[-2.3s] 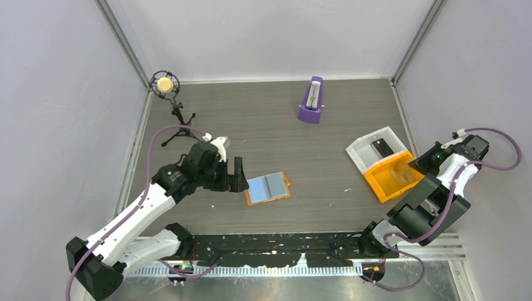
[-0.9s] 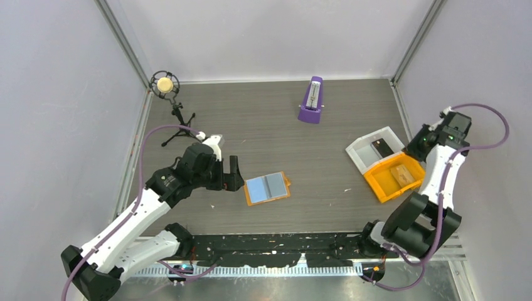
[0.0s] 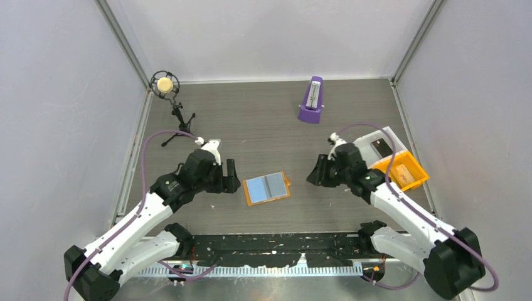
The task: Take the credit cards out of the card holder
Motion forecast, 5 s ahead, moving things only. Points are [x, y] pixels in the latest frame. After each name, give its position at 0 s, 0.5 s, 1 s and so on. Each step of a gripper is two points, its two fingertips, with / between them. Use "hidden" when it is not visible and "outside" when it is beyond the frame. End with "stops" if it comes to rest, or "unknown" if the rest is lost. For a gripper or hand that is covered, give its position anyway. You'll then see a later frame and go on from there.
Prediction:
orange card holder: [267, 188] [267, 188] [267, 189] [267, 189] [269, 190] [279, 197] stops
robot's left gripper: [219, 182]/[239, 182] [220, 184]/[240, 185] [220, 187]/[240, 188] [221, 189]/[241, 189] [226, 190]/[244, 189] [246, 190]/[257, 190] [250, 195]/[259, 194] [249, 191]/[259, 190] [255, 195]/[263, 194] stops
robot's right gripper: [308, 178]/[315, 179] [275, 182]/[284, 181] [273, 179]/[284, 179] [275, 186]/[283, 185] [284, 188]/[284, 188] [293, 193]/[293, 193] [277, 193]/[279, 193] [270, 193]/[278, 192] [286, 194]/[296, 193] stops

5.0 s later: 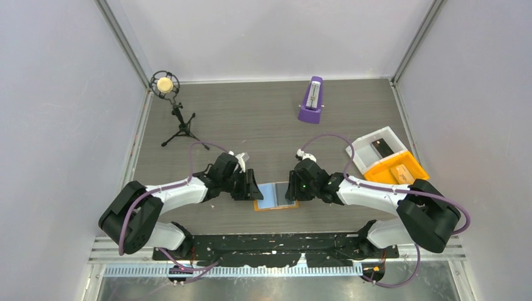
robot's right gripper: [286, 196]/[293, 196] [285, 196]/[291, 196] [279, 194]/[285, 194] [275, 192]/[280, 192] [270, 195]/[276, 194] [267, 194]/[272, 193] [271, 190]/[275, 190] stops

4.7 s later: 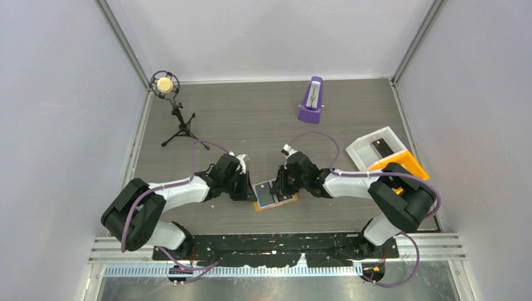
black credit card: [265, 194] [269, 193] [272, 191] [273, 191] [273, 192] [272, 193] [273, 193] [277, 191] [283, 188] [286, 188] [280, 197]
robot's left gripper: [256, 199]/[256, 199] [256, 198]/[256, 198] [257, 198]/[257, 198] [258, 197]/[258, 197] [256, 196]/[258, 196] [262, 195]/[263, 195] [258, 196]/[259, 196] [258, 196]/[259, 196] [258, 196]/[259, 196] [258, 181]/[268, 181] [268, 181]/[276, 182]
robot's right gripper: [271, 192]/[271, 192] [275, 190]/[275, 190] [278, 189]/[278, 189] [280, 188]/[280, 188] [278, 189]/[278, 189] [277, 190]/[277, 190] [280, 191]/[280, 191] [280, 190]/[280, 190] [292, 183]/[293, 183] [292, 183]/[292, 183] [285, 192]/[285, 192]

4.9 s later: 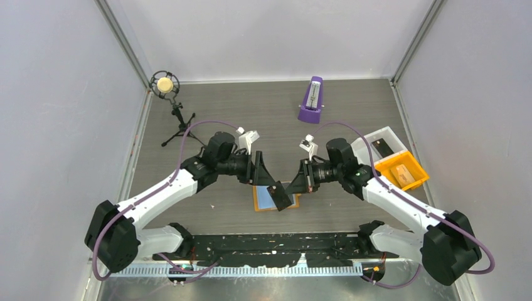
black credit card: [280, 196] [279, 199] [281, 192] [284, 180] [284, 175] [286, 169] [296, 155] [341, 137] [373, 140] [384, 143] [387, 144]
robot's left gripper: [266, 181]/[275, 182] [275, 185]/[276, 185] [278, 179]/[278, 179] [279, 168]/[279, 168] [277, 163]/[277, 163] [277, 160]/[277, 160] [271, 165]/[279, 161] [257, 174]/[272, 174] [242, 181]/[259, 187] [233, 184]/[252, 193] [230, 182]/[250, 191]
robot's right gripper: [286, 192]/[286, 191] [284, 192]/[284, 192] [285, 183]/[290, 182] [292, 175]/[296, 178] [293, 173]/[296, 176] [295, 173]/[295, 174] [305, 158]/[305, 158] [349, 137]/[349, 137] [382, 139]/[382, 139] [398, 141]/[398, 142] [398, 143]/[398, 143]

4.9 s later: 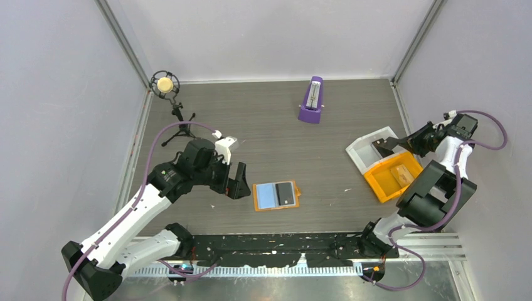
robot's left gripper: [231, 183]/[250, 192] [229, 181]/[249, 190] [228, 181]/[248, 190] [226, 180]/[247, 189] [224, 180]/[245, 185] [240, 189]/[255, 190] [254, 186]/[265, 183] [262, 185]/[271, 182] [267, 187]/[275, 185] [272, 192]/[279, 190] [276, 191]/[280, 190]
robot's right gripper: [399, 143]/[399, 143] [396, 139]/[396, 140] [396, 141]/[397, 143] [403, 140]/[405, 143] [370, 125]/[373, 128] [301, 167]/[304, 168] [279, 186]/[282, 186] [284, 193]/[287, 193] [288, 192]/[292, 192] stops

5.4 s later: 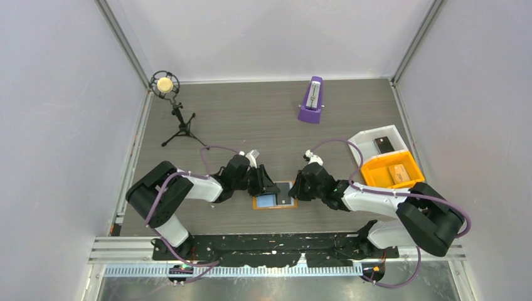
black credit card: [283, 194] [283, 193] [282, 194] [276, 194] [268, 194] [261, 194] [262, 199] [268, 206] [272, 210] [275, 206] [276, 203]
robot's left gripper: [275, 191]/[279, 190] [276, 190]/[279, 189] [276, 190]/[276, 190] [270, 192]/[270, 192] [264, 194]/[264, 194] [254, 188]/[255, 188] [261, 199]/[261, 199] [265, 203]/[266, 203] [266, 203]/[266, 203] [266, 202]/[266, 202] [256, 194]/[268, 199]
robot's right gripper: [289, 193]/[290, 193] [289, 193]/[290, 193] [290, 193]/[290, 193] [293, 193]/[294, 193] [297, 193]/[298, 193] [294, 169]/[296, 168] [283, 184]/[287, 180] [273, 198]/[275, 194] [271, 198]/[271, 196] [273, 196]/[273, 196] [286, 175]/[286, 175]

